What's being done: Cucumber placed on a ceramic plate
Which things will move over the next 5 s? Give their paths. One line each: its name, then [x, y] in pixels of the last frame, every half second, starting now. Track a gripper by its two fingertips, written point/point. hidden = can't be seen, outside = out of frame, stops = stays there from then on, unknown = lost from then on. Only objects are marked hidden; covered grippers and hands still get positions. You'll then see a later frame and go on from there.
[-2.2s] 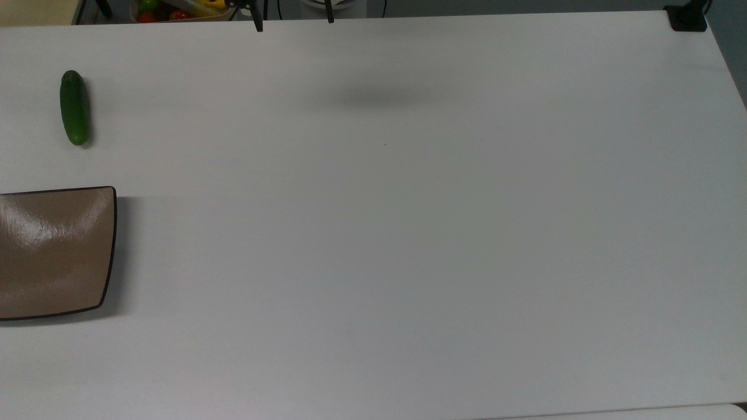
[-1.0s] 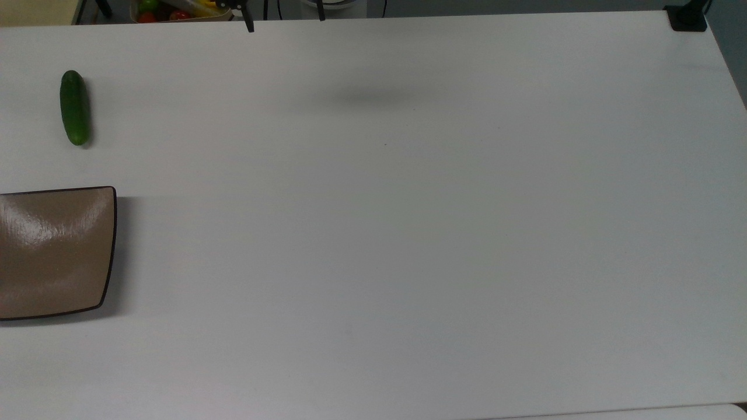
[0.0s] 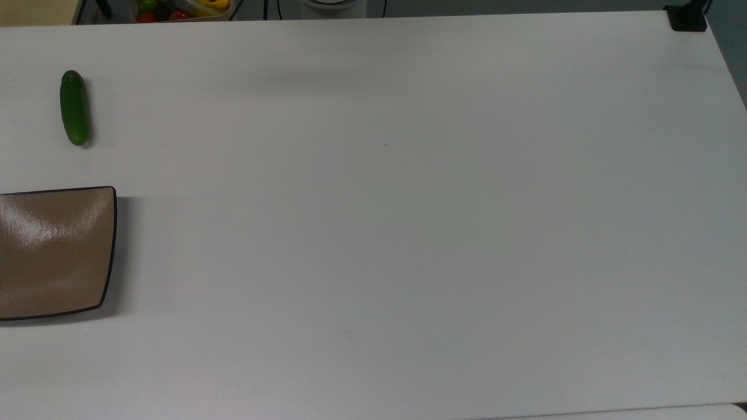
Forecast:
green cucumber: [75, 107] [75, 107] [75, 107] [75, 107] [75, 107] [75, 107] [76, 107] [77, 107] [80, 97] [87, 92] [77, 111]
gripper: [171, 4]/outside [81, 11]/[146, 5] [42, 49]/[103, 47] [45, 83]/[102, 81] [45, 100]/[99, 99] [53, 109]/[105, 108] [57, 107]/[100, 105] [67, 108]/[91, 107] [66, 90]/[91, 88] [79, 87]/[106, 85] [79, 103]/[107, 102]

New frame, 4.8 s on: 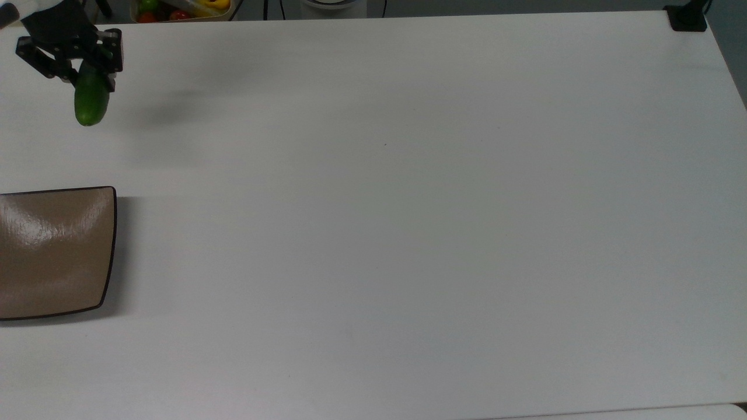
green cucumber: [92, 92] [61, 133] [35, 196] [29, 236] [35, 261] [44, 262] stops
gripper: [85, 90]/[112, 88] [53, 133]/[82, 134] [16, 197]/[47, 201] [21, 239]/[50, 243] [17, 241]/[54, 246] [7, 235]/[69, 244] outside/[61, 210] [49, 94]/[113, 94] outside outside outside

